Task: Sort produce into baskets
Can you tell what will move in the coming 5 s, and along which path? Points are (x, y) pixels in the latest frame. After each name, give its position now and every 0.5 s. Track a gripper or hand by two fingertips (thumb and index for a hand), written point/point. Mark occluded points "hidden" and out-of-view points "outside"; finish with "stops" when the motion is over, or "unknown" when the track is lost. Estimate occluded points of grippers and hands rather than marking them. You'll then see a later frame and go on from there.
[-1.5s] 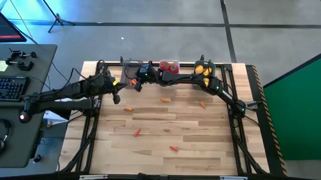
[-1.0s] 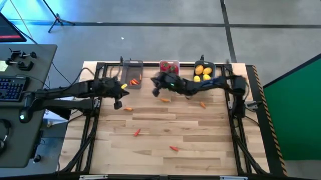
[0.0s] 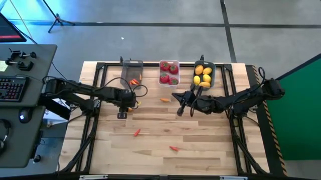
orange toy carrot: (128, 109) hidden hidden (135, 76) hidden (134, 76) stops
red toy chili pepper: (174, 148) (174, 148) (174, 148) (174, 148) (174, 148) (174, 148) (174, 148) (174, 148) (174, 149) (173, 148) (166, 132)
robot's left gripper: (128, 105)/(128, 109) (127, 108)/(127, 108) (134, 88)/(134, 88) (134, 75)/(134, 75) (137, 73)/(138, 76) (147, 100)/(147, 102) (158, 130)/(158, 133) (171, 144)/(170, 148) (172, 146)/(171, 150) (172, 148)/(172, 148) (164, 133)/(164, 133)
robot's right gripper: (172, 94)/(172, 94) (172, 94)/(172, 94) (172, 94)/(172, 94) (173, 95)/(173, 95) (174, 96)/(174, 96) (175, 100)/(175, 100) (175, 102)/(175, 102) stops

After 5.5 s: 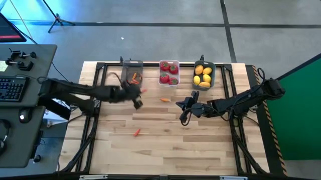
red toy chili pepper: (143, 91) (134, 76) (137, 76) (138, 76) (138, 76) (138, 76) (138, 76) (138, 76) (138, 76) hidden hidden
orange toy carrot: (165, 100) (165, 100) (165, 100) (165, 100) (163, 101) (157, 103) (149, 102) hidden hidden hidden hidden
robot's left gripper: (142, 94)/(142, 94) (131, 79)/(131, 79) (133, 75)/(135, 78) (139, 80)/(141, 84) (134, 87)/(135, 92) (128, 90)/(129, 94) stops
robot's right gripper: (176, 103)/(176, 103) (176, 105)/(176, 105) (170, 108)/(172, 104) (168, 105)/(170, 101) (168, 101)/(168, 101) (160, 105)/(160, 105) (141, 85)/(141, 85) (142, 97)/(144, 92) (146, 99)/(149, 95) (141, 96)/(141, 96) (132, 75)/(132, 75)

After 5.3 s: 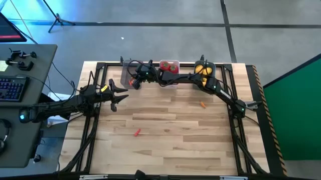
red toy chili pepper: (137, 132) (137, 132) (137, 132) (137, 132) (137, 132) (137, 132) (137, 132) hidden hidden hidden (136, 78)
robot's left gripper: (128, 91)/(129, 95) (128, 91)/(129, 95) (129, 98)/(129, 100) (129, 100)/(129, 101) (131, 106)/(131, 106) (134, 121)/(134, 121) (137, 129)/(138, 133) (136, 129)/(136, 132) (135, 129)/(135, 129) (137, 100)/(137, 100) (137, 76)/(137, 76)
robot's right gripper: (132, 75)/(132, 75) (132, 76)/(133, 74) (133, 79)/(133, 78) (137, 89)/(137, 89) (152, 103)/(152, 103) (155, 106)/(155, 106) (155, 106)/(155, 106) (155, 106)/(155, 106) (155, 106)/(155, 106) (155, 106)/(155, 106) (162, 104)/(162, 104)

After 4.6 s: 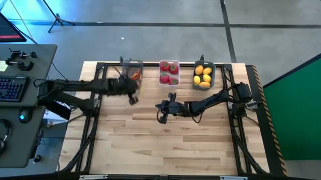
robot's left gripper: (137, 91)/(137, 91) (137, 75)/(137, 75) (139, 74)/(140, 77) (133, 81)/(134, 85) (126, 89)/(127, 93) (123, 92)/(123, 95) (123, 91)/(123, 91) (122, 90)/(122, 90) (122, 89)/(122, 89) (122, 89)/(122, 89) (124, 90)/(124, 90)
robot's right gripper: (155, 106)/(155, 106) (165, 103)/(165, 103) (182, 103)/(182, 103) (196, 103)/(199, 101) (198, 105)/(201, 104) (183, 103)/(183, 103) (151, 94)/(151, 94) (137, 79)/(137, 79) (133, 79)/(134, 79) (136, 82)/(136, 80) (158, 85)/(158, 85)

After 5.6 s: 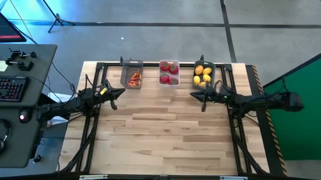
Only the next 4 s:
human hand: outside outside outside outside outside (5, 118)/(20, 108) outside (10, 120)/(17, 109) (13, 118)/(19, 107)
robot's left gripper: (125, 90)/(125, 90) (126, 93)/(126, 93) (129, 96)/(129, 96) stops
robot's right gripper: (189, 93)/(189, 93) (197, 91)/(197, 91) (200, 85)/(200, 85) (206, 83)/(206, 83) (203, 87)/(203, 87) stops

